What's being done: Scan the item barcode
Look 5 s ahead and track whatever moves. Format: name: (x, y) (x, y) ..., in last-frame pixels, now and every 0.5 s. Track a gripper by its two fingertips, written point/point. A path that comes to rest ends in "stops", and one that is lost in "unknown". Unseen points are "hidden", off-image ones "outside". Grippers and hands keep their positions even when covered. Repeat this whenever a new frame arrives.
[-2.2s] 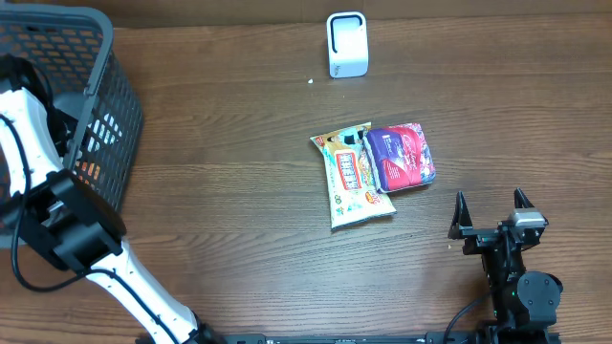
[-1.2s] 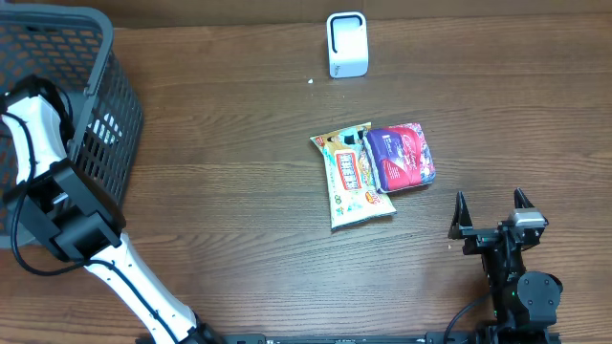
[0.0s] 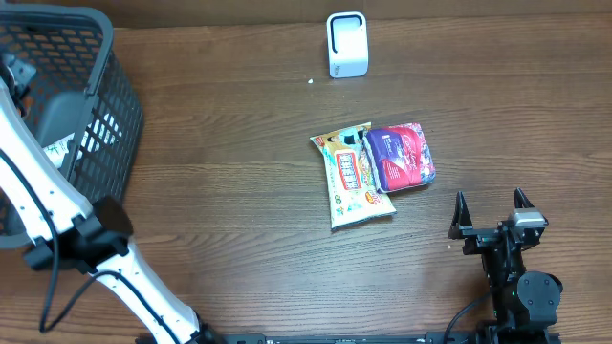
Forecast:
small orange packet: (23, 102) (131, 94) (287, 111) (345, 147) (355, 161) (359, 167) stops
robot's left gripper: (11, 98)/(11, 98) (123, 38)/(123, 37) (299, 101)/(299, 101) (356, 140)/(356, 140) (353, 149)/(357, 149) (350, 155)/(360, 156) (296, 84)/(319, 83) (107, 69)/(151, 44) outside (17, 148)/(35, 101) (39, 155)/(57, 114)

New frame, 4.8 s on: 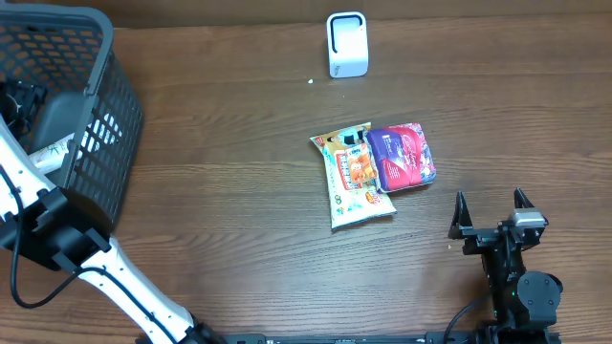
robot's left gripper: (27, 151)/(43, 109) (40, 165)/(63, 127) (41, 162)/(65, 124) (51, 162)/(80, 129) (46, 165)/(78, 134) (23, 167)/(66, 129) (20, 205)/(57, 165) (35, 155)/(67, 120) (37, 147)/(67, 115) (49, 153)/(76, 124) (57, 164)/(87, 137)

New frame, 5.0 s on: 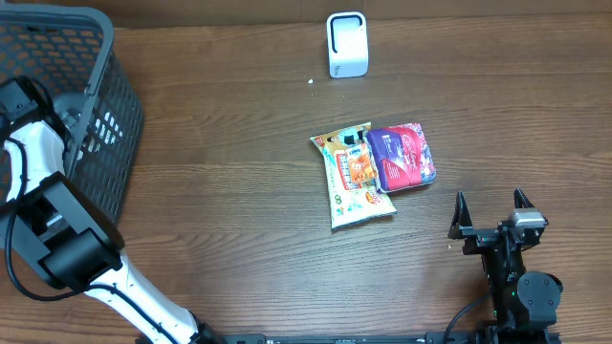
white tube with gold cap: (73, 147) (73, 146) (73, 143) (73, 141) (70, 146) (71, 164) (72, 174) (67, 163) (59, 145) (33, 95) (184, 51)
robot's left gripper: (57, 164)/(87, 137) (77, 182)/(102, 159) (77, 163)/(84, 133) (67, 159)/(64, 127) (73, 172)/(71, 144) (81, 191)/(81, 170) (68, 195)/(70, 167) (65, 181)/(66, 179) (50, 151)/(50, 150) outside (184, 34)/(184, 34)

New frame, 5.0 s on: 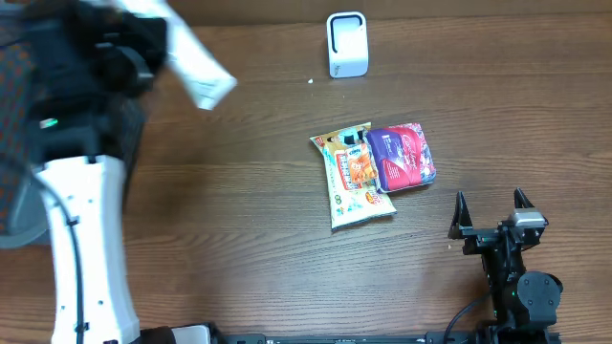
white tube with gold cap: (184, 51) (349, 122) (365, 142) (382, 161) (398, 181) stops
purple and pink pack: (400, 158) (400, 158) (413, 157) (427, 156) (441, 155) stops
robot's left gripper: (184, 34)/(184, 34) (347, 110)/(347, 110) (357, 144)/(395, 136) (337, 113)/(380, 106) (255, 143)/(310, 134) (174, 187)/(231, 162) (152, 190)/(205, 157) (161, 185)/(212, 155) stops
robot's right gripper: (460, 193)/(514, 191) (460, 193)/(514, 191) (460, 193)/(514, 191) (460, 193)/(514, 191) (460, 193)/(514, 191) (460, 193)/(514, 191) (460, 193)/(514, 191) (461, 193)/(515, 191) (421, 222)/(470, 186) (435, 233)/(493, 188) (427, 182)/(471, 135)

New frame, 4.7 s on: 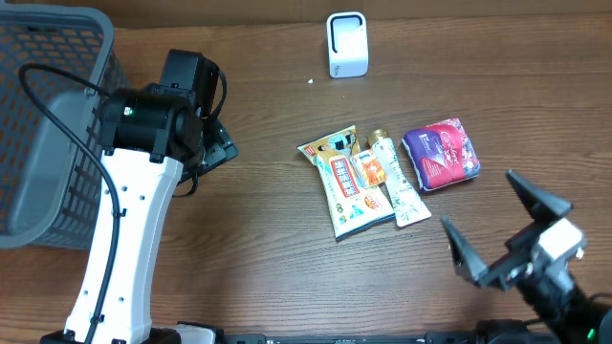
small orange packet: (368, 168) (368, 168) (368, 168) (368, 168) (368, 168) (368, 168) (368, 168) (368, 168) (368, 168) (366, 169) (327, 190)
white tube with gold cap: (398, 181) (398, 181) (398, 181) (398, 181) (398, 181) (398, 181) (398, 181) (398, 181) (398, 181) (395, 181) (361, 190)
yellow and white snack bag: (348, 183) (348, 183) (348, 183) (348, 183) (348, 183) (348, 183) (348, 183) (348, 183) (348, 183) (347, 183) (314, 207)
robot's right gripper: (447, 210)/(507, 168) (413, 189)/(444, 135) (440, 131)/(484, 122) (416, 117)/(449, 121) (416, 129)/(460, 140) (403, 141)/(440, 146) (379, 161)/(410, 161) (350, 169)/(378, 169) (379, 146)/(400, 147) (380, 156)/(397, 158) (331, 170)/(348, 172)

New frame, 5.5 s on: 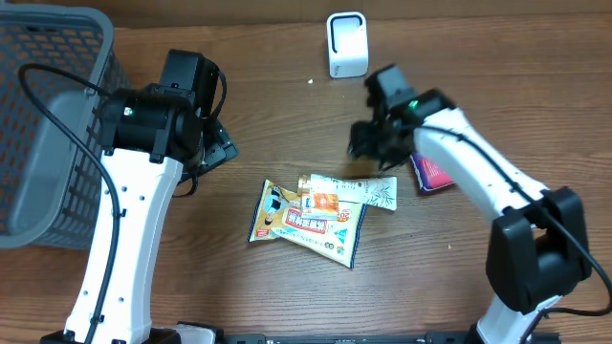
small orange packet: (320, 205) (320, 205) (320, 205) (320, 205) (320, 205) (321, 205) (328, 206) (336, 200) stops
white tube with gold cap: (350, 190) (350, 190) (350, 190) (350, 190) (350, 190) (351, 192) (352, 195) (356, 168) (365, 104) (361, 80) (356, 55)
robot's right gripper: (353, 149)/(380, 153) (380, 142)/(412, 145) (350, 151)/(392, 157) (333, 159)/(370, 163) (322, 200)/(353, 176) (339, 202)/(357, 183) (348, 191)/(350, 188) (353, 161)/(356, 160) (366, 101)/(368, 102) (370, 48)/(371, 48) (350, 35)/(351, 35)

